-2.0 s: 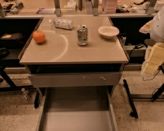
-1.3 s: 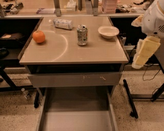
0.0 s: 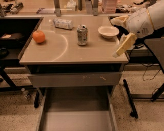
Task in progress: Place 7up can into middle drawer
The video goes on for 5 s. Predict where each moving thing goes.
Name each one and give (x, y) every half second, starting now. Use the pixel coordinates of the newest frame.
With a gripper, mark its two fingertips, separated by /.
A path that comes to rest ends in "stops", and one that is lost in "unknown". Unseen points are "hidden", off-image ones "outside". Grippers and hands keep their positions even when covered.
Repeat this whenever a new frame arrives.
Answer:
white robot gripper with yellow fingers: (115, 56)/(111, 21) (111, 55)/(109, 20) (101, 50)/(100, 18) (92, 45)/(94, 16) (88, 44)/(90, 19) (86, 45)/(90, 21) (82, 49)/(87, 26) (80, 51)/(86, 30) (79, 51)/(85, 29) (78, 47)/(84, 27) (78, 44)/(83, 26)

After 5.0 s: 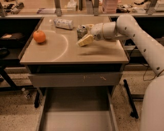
silver 7up can: (82, 35) (82, 36) (81, 37) (80, 37) (83, 35) (89, 36) (99, 42) (107, 58) (111, 76) (110, 79) (103, 80)
white robot gripper with yellow fingers: (78, 44)/(83, 26) (77, 40)/(80, 29) (77, 39)/(79, 31) (76, 39)/(79, 31) (79, 38)/(81, 29) (85, 39)/(87, 29) (94, 47)/(97, 35) (101, 63)/(104, 49) (105, 82)/(109, 67) (104, 85)/(107, 70) (98, 86)/(101, 72)

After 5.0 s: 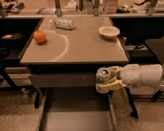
silver 7up can: (103, 80) (98, 87) (96, 92) (95, 97) (91, 106) (86, 115) (81, 122) (84, 119) (89, 116) (89, 115) (86, 113)
white robot gripper with yellow fingers: (98, 86)/(101, 72) (94, 93)/(95, 81) (93, 97)/(94, 87) (92, 103)/(93, 93) (87, 113)/(88, 102) (83, 122)/(84, 111) (78, 128)/(79, 117) (81, 125)/(83, 114) (86, 121)/(88, 112) (85, 121)/(87, 111) (83, 119)/(85, 109)

